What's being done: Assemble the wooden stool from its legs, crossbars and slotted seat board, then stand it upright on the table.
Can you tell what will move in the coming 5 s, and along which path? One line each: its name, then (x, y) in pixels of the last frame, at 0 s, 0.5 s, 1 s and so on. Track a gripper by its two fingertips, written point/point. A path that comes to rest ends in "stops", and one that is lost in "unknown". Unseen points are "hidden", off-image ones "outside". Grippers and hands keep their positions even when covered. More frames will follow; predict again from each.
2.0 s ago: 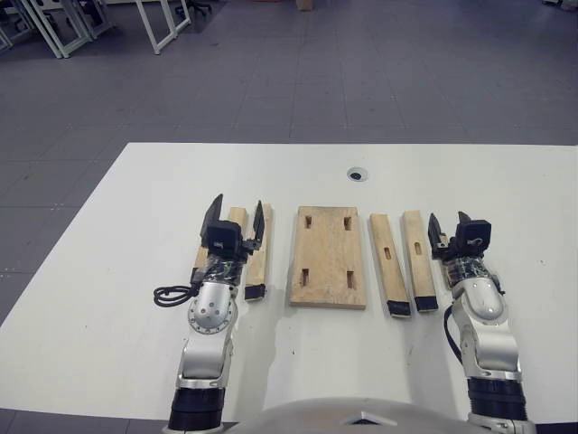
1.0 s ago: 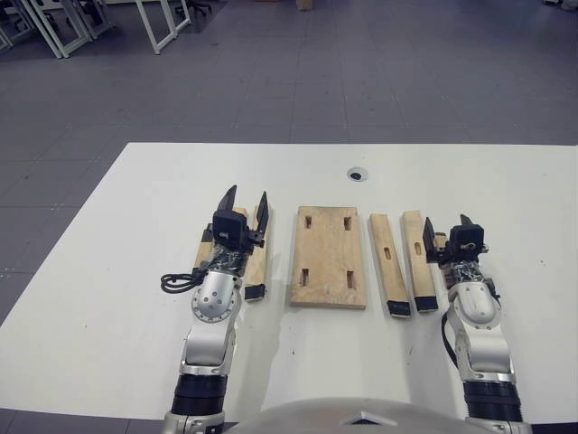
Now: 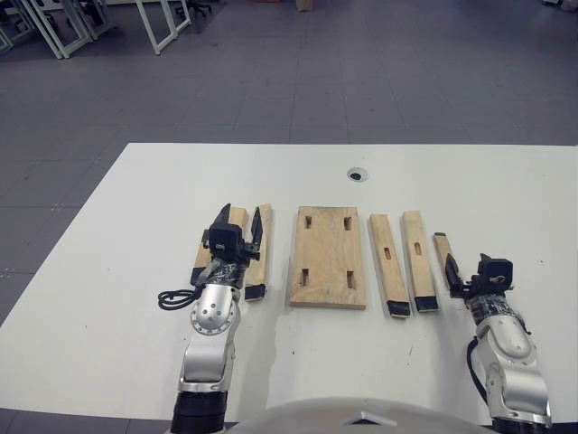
short wooden crossbar: (447, 260) (447, 260) (453, 261) (445, 189) (364, 146) (349, 167) (333, 187) (283, 200) (220, 205) (219, 214) (217, 224)
left gripper: (229, 203)/(258, 206) (227, 213)/(255, 215) (219, 219)/(247, 218) (264, 151)/(288, 143) (323, 159)/(331, 157) (312, 162)/(323, 162) (301, 165)/(316, 166) (253, 168)/(270, 170) (193, 174)/(208, 177) (198, 187)/(211, 189) (203, 199)/(215, 201)
right gripper: (449, 253)/(480, 253) (436, 278)/(468, 276) (452, 278)/(467, 279) (448, 212)/(461, 208) (380, 179)/(393, 165) (368, 197)/(381, 182) (357, 216)/(369, 199) (362, 225)/(378, 207) (380, 222)/(402, 206) (378, 224)/(401, 207) (377, 226)/(400, 209)

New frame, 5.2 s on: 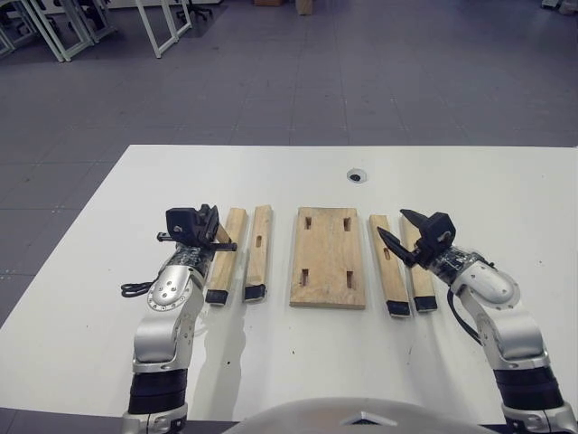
short wooden crossbar: (217, 228) (219, 225) (220, 223) (221, 223) (222, 223) (221, 223) (220, 223) (219, 224) (219, 220) (238, 153) (302, 82)
slotted wooden leg: (227, 256) (228, 254) (228, 254) (228, 254) (228, 254) (228, 254) (228, 254) (229, 254) (230, 250) (264, 190) (346, 128)
left gripper: (205, 204)/(216, 206) (201, 192)/(213, 194) (179, 150)/(197, 150) (202, 121)/(218, 120) (191, 77)/(210, 76) (178, 83)/(198, 84) (164, 89)/(187, 92) (197, 236)/(226, 236) (211, 278)/(233, 275) (242, 229)/(260, 228) (302, 182)/(319, 183)
right gripper: (377, 227)/(400, 210) (376, 227)/(400, 210) (376, 226)/(399, 209) (375, 225)/(398, 209) (374, 225)/(397, 209) (373, 230)/(396, 214) (373, 235)/(396, 219) (377, 234)/(400, 218) (377, 229)/(401, 213) (377, 215)/(393, 204) (379, 189)/(378, 194)

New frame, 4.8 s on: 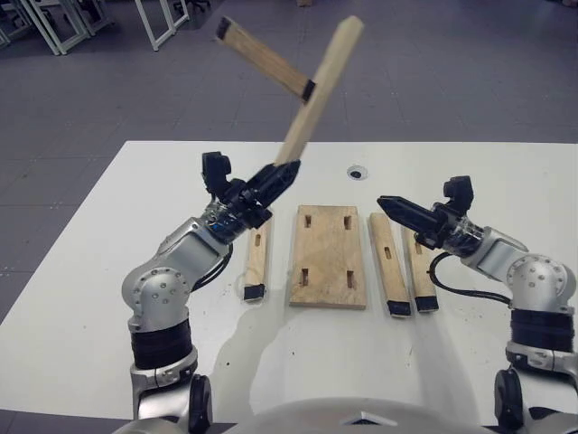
short wooden crossbar: (266, 60) (355, 117) (361, 123) (368, 129) (375, 146) (377, 155) (371, 154) (350, 177) (335, 183) (326, 187) (324, 186)
slotted wooden leg: (313, 105) (395, 163) (400, 169) (404, 176) (412, 188) (416, 193) (412, 187) (391, 195) (376, 196) (366, 195) (364, 194)
slotted wooden seat board: (328, 258) (328, 258) (328, 258) (328, 258) (328, 258) (325, 259) (307, 267) (298, 270) (300, 269) (302, 267) (304, 264)
left gripper: (282, 162)/(300, 161) (331, 212)/(347, 217) (314, 201)/(326, 207) (296, 191)/(305, 197) (291, 225)/(301, 242) (298, 249)/(305, 275) (281, 250)/(281, 273) (272, 249)/(270, 274) (274, 248)/(273, 272) (275, 246)/(275, 269) (276, 243)/(276, 267)
right gripper: (377, 200)/(382, 196) (382, 172)/(372, 190) (379, 179)/(371, 189) (377, 185)/(369, 188) (379, 200)/(373, 197) (379, 208)/(377, 203) (374, 204)/(376, 196) (359, 217)/(363, 207) (347, 219)/(353, 206) (339, 220)/(347, 206) (338, 218)/(346, 204)

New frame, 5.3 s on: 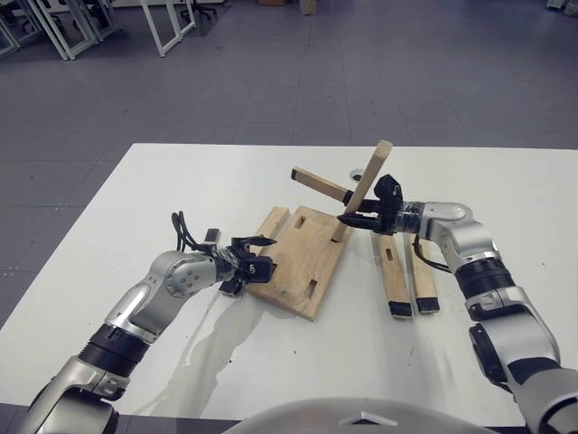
slotted wooden leg: (362, 193) (369, 193) (369, 193) (369, 194) (370, 194) (375, 191) (374, 190) (372, 188) (370, 182) (366, 175) (367, 174)
slotted wooden seat board: (304, 263) (307, 263) (307, 264) (307, 264) (308, 265) (316, 265) (318, 266) (320, 267) (331, 267) (344, 267) (344, 267)
slotted wooden leg: (419, 261) (419, 261) (419, 261) (419, 261) (419, 261) (419, 261) (419, 261) (426, 261) (436, 254) (444, 194) (399, 114)
left gripper: (276, 241)/(277, 265) (281, 241)/(281, 265) (282, 241)/(282, 266) (282, 241)/(282, 266) (284, 241)/(284, 266) (286, 244)/(291, 270) (276, 237)/(285, 265) (274, 247)/(283, 273) (286, 257)/(294, 282) (299, 234)/(314, 257) (312, 192)/(332, 207)
right gripper: (337, 217)/(346, 203) (355, 233)/(367, 216) (378, 144)/(397, 132) (362, 36)/(387, 30) (339, 80)/(367, 65) (420, 134)/(452, 127) (417, 252)/(449, 247) (421, 280)/(453, 278) (432, 276)/(461, 275) (439, 226)/(464, 227) (417, 177)/(437, 175)

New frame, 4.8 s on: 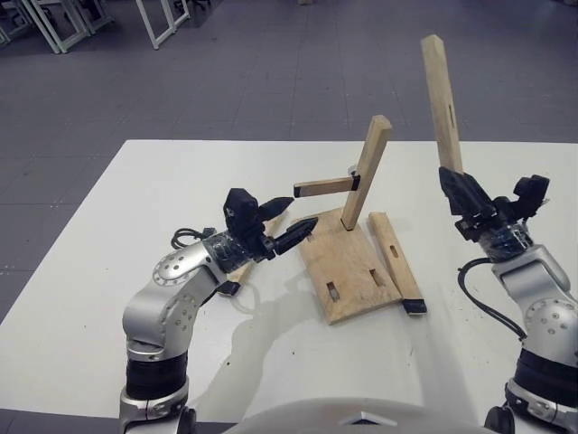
short wooden crossbar: (327, 187) (327, 187) (327, 187) (327, 187) (327, 187) (328, 188) (331, 192) (334, 193) (334, 193) (334, 194) (334, 198)
slotted wooden seat board: (344, 267) (344, 267) (344, 267) (344, 267) (344, 267) (346, 268) (352, 269) (358, 270) (358, 270) (357, 271) (356, 276)
slotted wooden leg: (445, 119) (329, 107) (308, 131) (287, 155) (260, 177) (240, 191) (247, 201) (273, 201) (282, 203) (289, 199) (292, 200)
slotted wooden leg: (396, 263) (396, 263) (396, 263) (396, 263) (396, 263) (399, 263) (404, 262) (408, 260) stops
left gripper: (294, 199)/(318, 219) (339, 182)/(352, 190) (321, 178)/(335, 183) (304, 174)/(317, 176) (282, 179)/(295, 184) (265, 194)/(278, 206) (269, 203)/(281, 214) (291, 202)/(303, 214) (299, 204)/(308, 218) (305, 203)/(314, 217) (306, 205)/(315, 219)
right gripper: (440, 167)/(464, 173) (382, 192)/(396, 178) (374, 213)/(383, 195) (367, 234)/(369, 212) (366, 259)/(367, 233) (376, 278)/(376, 251) (387, 281)/(374, 256) (394, 280)/(379, 258) (393, 277)/(380, 253) (382, 251)/(378, 221) (338, 187)/(351, 152)

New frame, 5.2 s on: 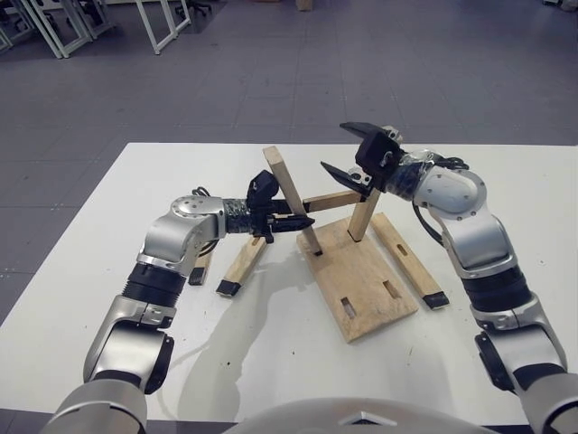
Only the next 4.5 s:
short wooden crossbar: (334, 200) (335, 204) (335, 208) (340, 203) (338, 193) (345, 191) (353, 189) stops
slotted wooden leg: (372, 184) (373, 186) (374, 185) (379, 181) (374, 173) (384, 176) (395, 179) stops
slotted wooden seat board: (355, 278) (354, 280) (359, 280) (366, 275) (361, 267) (359, 266) (356, 266) stops
slotted wooden leg: (293, 201) (295, 207) (299, 212) (306, 207) (302, 198) (308, 190) (313, 182) stops
short wooden crossbar: (203, 257) (203, 257) hidden hidden hidden hidden (203, 257) (203, 257) (203, 257) (188, 232)
left gripper: (307, 205)/(315, 221) (308, 211)/(316, 226) (312, 215)/(322, 231) (318, 210)/(329, 225) (312, 201)/(323, 219) (305, 210)/(318, 228) (299, 220)/(313, 238) (215, 235)/(239, 246) (189, 258)/(211, 261) (180, 248)/(195, 247)
right gripper: (321, 162)/(340, 125) (310, 192)/(318, 155) (322, 183)/(335, 146) (319, 175)/(337, 138) (373, 121)/(413, 83) (382, 197)/(404, 163) (392, 272)/(396, 243) (418, 237)/(441, 223) (423, 222)/(454, 213) (413, 230)/(444, 219)

